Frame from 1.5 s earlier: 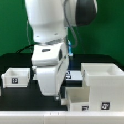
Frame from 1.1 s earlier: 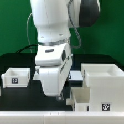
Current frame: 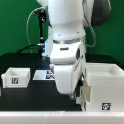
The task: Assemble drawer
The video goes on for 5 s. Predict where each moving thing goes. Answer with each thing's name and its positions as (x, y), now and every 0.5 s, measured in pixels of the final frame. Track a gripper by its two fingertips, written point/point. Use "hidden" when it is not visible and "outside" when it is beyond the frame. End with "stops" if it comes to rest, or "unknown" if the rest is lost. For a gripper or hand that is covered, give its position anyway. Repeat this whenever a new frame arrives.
gripper: (74, 98)/(78, 86) (63, 96)/(68, 85) (56, 92)/(63, 82) (43, 78)/(50, 70) (40, 74)/(49, 66) (29, 64)/(35, 58) (28, 64)/(33, 58) (18, 66)/(20, 60) (17, 67)/(19, 61) (17, 75)/(20, 68) (15, 76)/(18, 70)

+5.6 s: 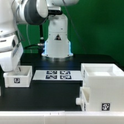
white drawer with round knob: (18, 77) (29, 70) (29, 71) (35, 74) (35, 75) (41, 78) (47, 82) (52, 85) (64, 86) (69, 87) (67, 87)
gripper: (17, 72)/(17, 72) (27, 65)/(27, 64) (28, 65)/(28, 65) (33, 70)/(33, 70) (34, 70)/(34, 69) (39, 74)/(40, 73) (45, 78)/(45, 77) (48, 78)/(49, 78) (59, 82)/(59, 82) (63, 83)/(63, 82) (63, 85)/(63, 85)

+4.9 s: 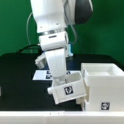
white drawer with round knob: (68, 87) (61, 88) (56, 90) (44, 97) (41, 100) (41, 100) (41, 100) (41, 99) (46, 96) (53, 93) (60, 90)
gripper: (63, 85)/(63, 85) (58, 86)/(58, 85) (54, 84)/(54, 84) (43, 93)/(43, 93) (42, 94)/(42, 93) (40, 97)/(44, 90) (40, 97)/(44, 90) (41, 95)/(43, 92) (41, 88)/(41, 88) (56, 83)/(56, 82) (57, 83)/(57, 83)

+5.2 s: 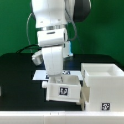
white drawer with round knob: (63, 88) (64, 87) (66, 85) (70, 86) (73, 86) (80, 86) (83, 87) (83, 88) (83, 88) (85, 88) (86, 88)
gripper: (58, 82)/(58, 82) (57, 83)/(57, 82) (60, 79)/(60, 79) (63, 79)/(63, 78) (65, 79)/(65, 78) (71, 80)/(71, 79) (75, 80)/(75, 80) (73, 75)/(71, 68) (58, 76)/(56, 66) (57, 84)/(56, 74) (61, 83)/(60, 73)

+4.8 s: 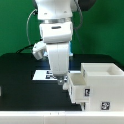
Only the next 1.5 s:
white drawer with round knob: (86, 88) (86, 88) (87, 88) (94, 88)
gripper: (60, 83)/(59, 74) (61, 83)/(60, 73) (56, 85)/(56, 75) (74, 84)/(72, 74)

